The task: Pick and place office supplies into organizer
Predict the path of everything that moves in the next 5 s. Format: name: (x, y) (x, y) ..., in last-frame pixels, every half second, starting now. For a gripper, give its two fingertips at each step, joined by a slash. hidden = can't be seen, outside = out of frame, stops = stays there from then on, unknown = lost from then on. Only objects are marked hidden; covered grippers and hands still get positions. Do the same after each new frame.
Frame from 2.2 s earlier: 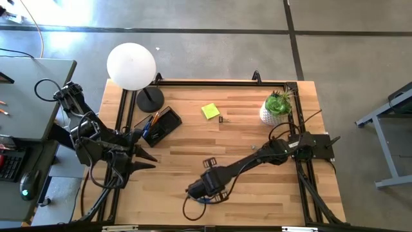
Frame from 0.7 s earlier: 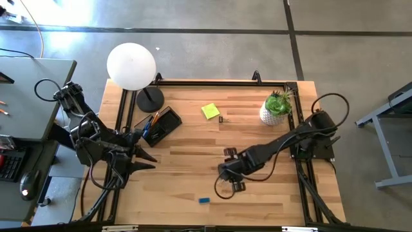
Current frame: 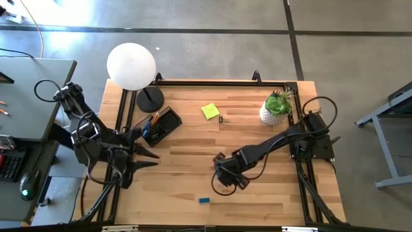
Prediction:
robot's right gripper: (228, 181)/(221, 173) (227, 180)/(219, 173) (229, 179)/(221, 173) (227, 178)/(223, 174) (187, 163)/(184, 158) (170, 147)/(168, 141) (156, 140)/(155, 134) (158, 132)/(157, 125) (162, 137)/(161, 130) (178, 153)/(176, 147) (194, 158)/(193, 154)

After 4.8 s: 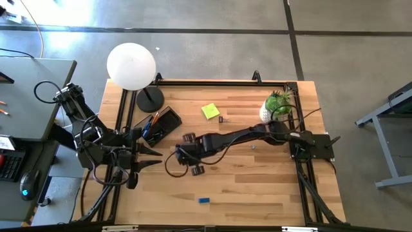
blue eraser: (204, 200) (204, 200) hidden hidden hidden hidden hidden hidden hidden (162, 140) (165, 142)
robot's left gripper: (163, 156)/(162, 161) (163, 155)/(163, 160) (168, 162)/(168, 167) (170, 169)/(169, 174) (170, 171)/(169, 175) (170, 171)/(169, 175) (170, 171)/(169, 176) (169, 176)/(168, 181) (157, 186)/(156, 191) (153, 168)/(153, 173) (150, 158)/(150, 163)
robot's right gripper: (188, 159)/(187, 154) (199, 158)/(198, 155) (204, 178)/(204, 177) (201, 199)/(201, 196) (206, 204)/(205, 196) (206, 200)/(205, 193) (205, 199)/(205, 198) (196, 190)/(196, 189) (173, 165)/(173, 164) (159, 141)/(159, 140) (165, 138)/(165, 136)

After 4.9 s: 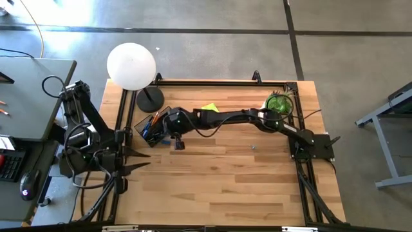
blue eraser: (165, 142) hidden hidden hidden hidden (154, 142) (152, 136) (153, 134) (156, 134) stops
robot's right gripper: (164, 136)/(164, 136) (168, 145)/(168, 139) (167, 146)/(168, 140) (168, 148)/(168, 145) (168, 156)/(167, 153) (156, 143)/(156, 140) (153, 135)/(153, 132) (155, 135)/(155, 133) (157, 134)/(157, 130) (158, 141)/(158, 134) (188, 148)/(188, 143)

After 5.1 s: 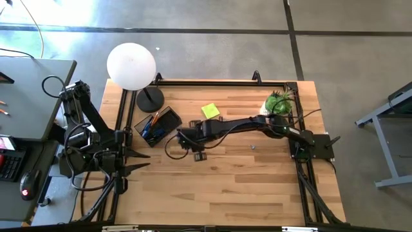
black binder clip: (223, 120) hidden hidden hidden (223, 120) (223, 120) (223, 120) (221, 122) (218, 126) (214, 130) (186, 132)
robot's right gripper: (194, 147)/(193, 142) (219, 131)/(219, 128) (230, 130)/(230, 127) (221, 116)/(222, 114) (220, 119)/(221, 112) (221, 120)/(222, 112) (219, 125)/(220, 116) (222, 128)/(222, 120) (221, 130)/(221, 123) (218, 132)/(217, 127) (192, 142)/(192, 136)

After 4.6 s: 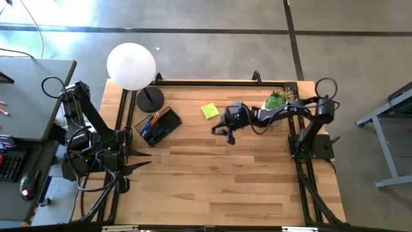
black binder clip: (214, 131) (180, 132) hidden hidden hidden hidden hidden hidden (155, 137) stops
robot's right gripper: (214, 134)/(214, 129) (185, 141)/(184, 135) (159, 141)/(158, 136) (156, 142)/(154, 137) (153, 139)/(152, 133) (153, 137)/(153, 132) (154, 138)/(154, 132) (156, 143)/(155, 134) (194, 144)/(193, 136) (232, 139)/(232, 132) (250, 149)/(252, 143)

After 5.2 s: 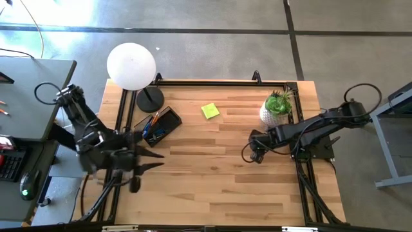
robot's left gripper: (163, 159)/(163, 164) (196, 152)/(195, 157) (209, 155)/(207, 159) (210, 155)/(209, 160) (210, 155)/(208, 160) (210, 155)/(208, 160) (207, 158)/(206, 162) (217, 152)/(215, 157) (225, 155)/(222, 162) (227, 157)/(226, 161) (229, 158)/(228, 160)
robot's right gripper: (254, 150)/(257, 144) (251, 148)/(254, 143) (251, 149)/(254, 144) (251, 149)/(254, 144) (252, 150)/(253, 146) (250, 150)/(251, 148) (239, 157)/(239, 155) (234, 159)/(234, 157) (231, 160)/(231, 158) stops

